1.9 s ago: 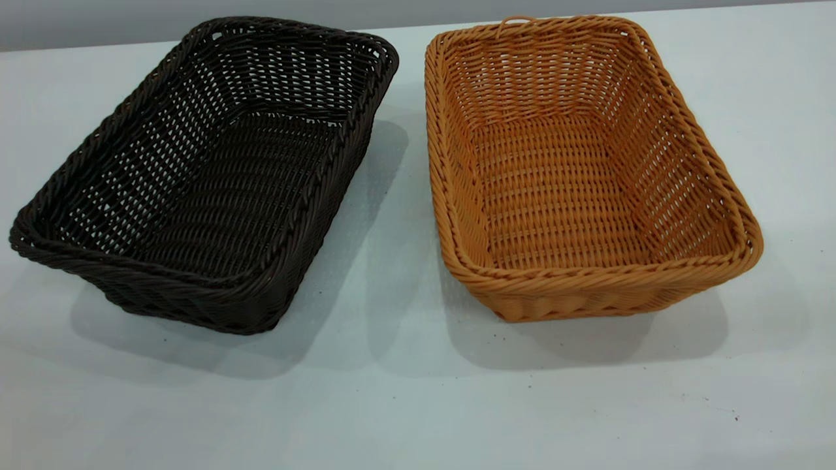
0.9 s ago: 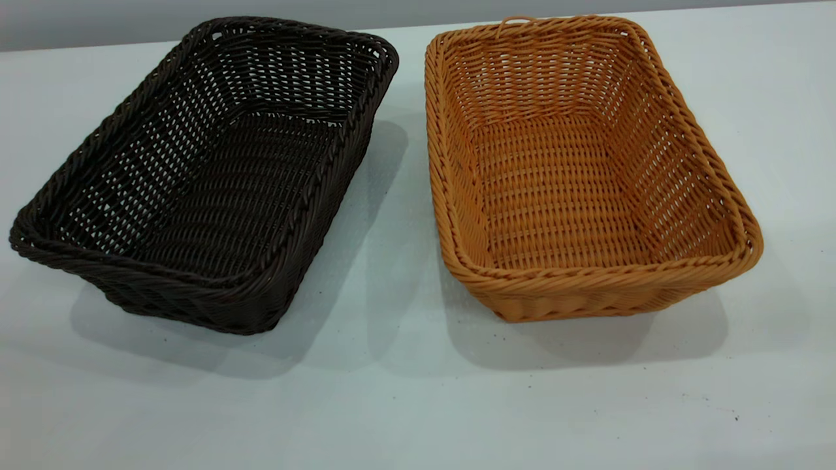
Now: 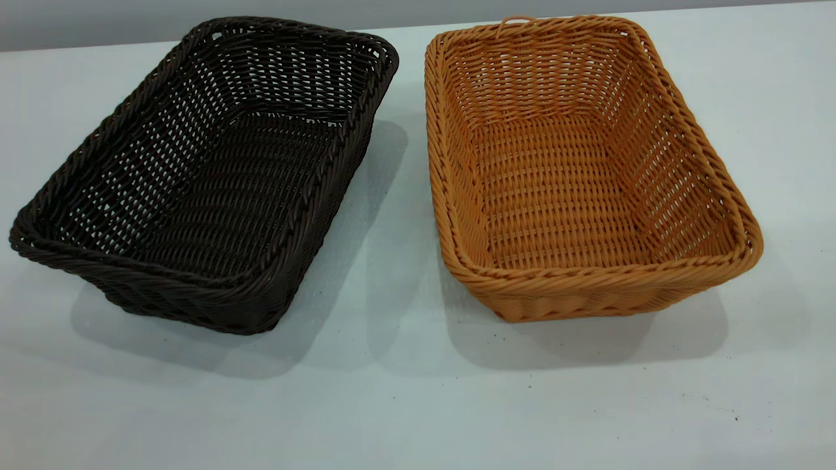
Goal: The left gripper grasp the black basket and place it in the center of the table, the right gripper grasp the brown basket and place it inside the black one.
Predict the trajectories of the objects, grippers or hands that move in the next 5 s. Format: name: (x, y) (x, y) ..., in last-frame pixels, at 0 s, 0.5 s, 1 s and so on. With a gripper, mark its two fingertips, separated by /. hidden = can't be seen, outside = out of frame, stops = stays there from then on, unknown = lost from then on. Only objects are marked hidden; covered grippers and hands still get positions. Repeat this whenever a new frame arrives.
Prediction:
right gripper: outside outside outside outside outside (484, 110)/(504, 210) (446, 207)/(469, 295) (462, 242)/(489, 325) (491, 239)/(515, 317) (528, 236)/(548, 310) (557, 245)/(576, 316)

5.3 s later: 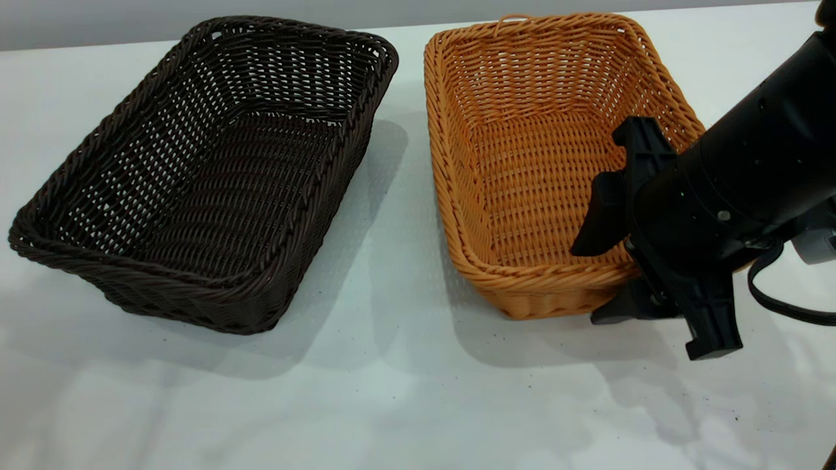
black wicker basket: (212, 176) (212, 176) (212, 176) (212, 176) (212, 176) (212, 176) (212, 176) (230, 181) (283, 194) (335, 207) (372, 216)
brown wicker basket: (580, 168) (573, 162) (596, 119) (633, 63) (670, 7) hidden hidden hidden hidden hidden hidden
left gripper: outside outside outside outside (253, 50)/(266, 23) (290, 108)/(283, 83) (330, 171)/(302, 148) (346, 223)/(310, 200) (322, 255)/(299, 228) (297, 287)/(289, 257) (281, 309)/(283, 274)
right gripper: (573, 251)/(592, 319) (586, 251)/(586, 297) outside outside outside outside outside outside outside outside outside

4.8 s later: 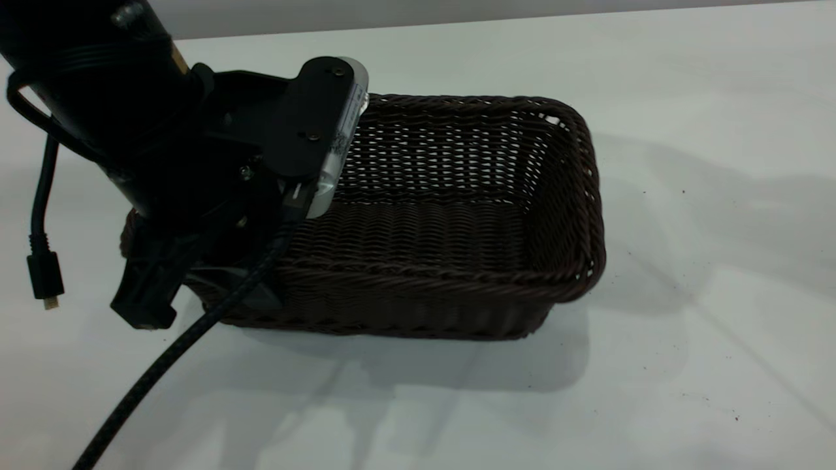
brown wicker basket: hidden hidden hidden hidden (457, 7) (385, 14) (365, 41) (362, 88) (359, 120) (363, 124) (362, 137)
left gripper: (281, 308)/(282, 277) (283, 312)/(286, 270) (282, 297)/(289, 219) (273, 114)/(257, 75) outside outside outside outside outside outside outside
right gripper: outside outside outside outside outside outside outside (560, 107)/(605, 96) (554, 141)/(598, 126) (555, 146)/(598, 130) (553, 157)/(598, 140)

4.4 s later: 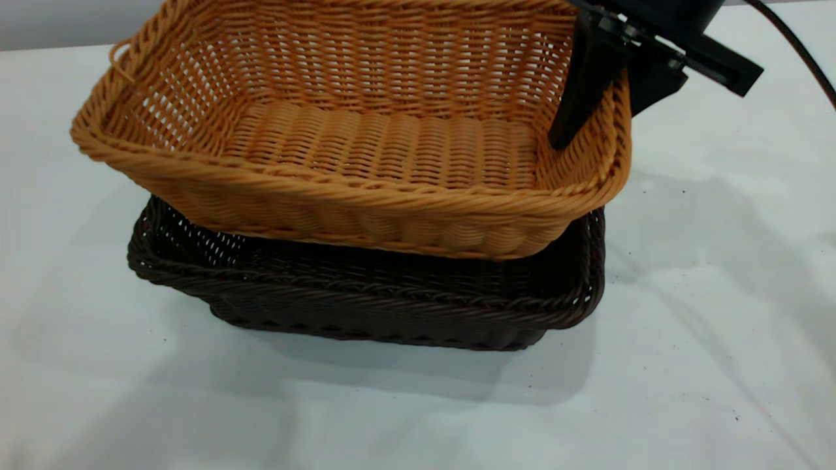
brown wicker basket: (363, 121) (363, 134) (362, 148) (361, 159) (359, 170) (359, 177) stops
right gripper: (555, 144)/(598, 128) (553, 154)/(598, 138) (551, 165)/(598, 148) (540, 158)/(599, 151) (524, 138)/(600, 150) (548, 113)/(628, 129) outside outside outside outside outside

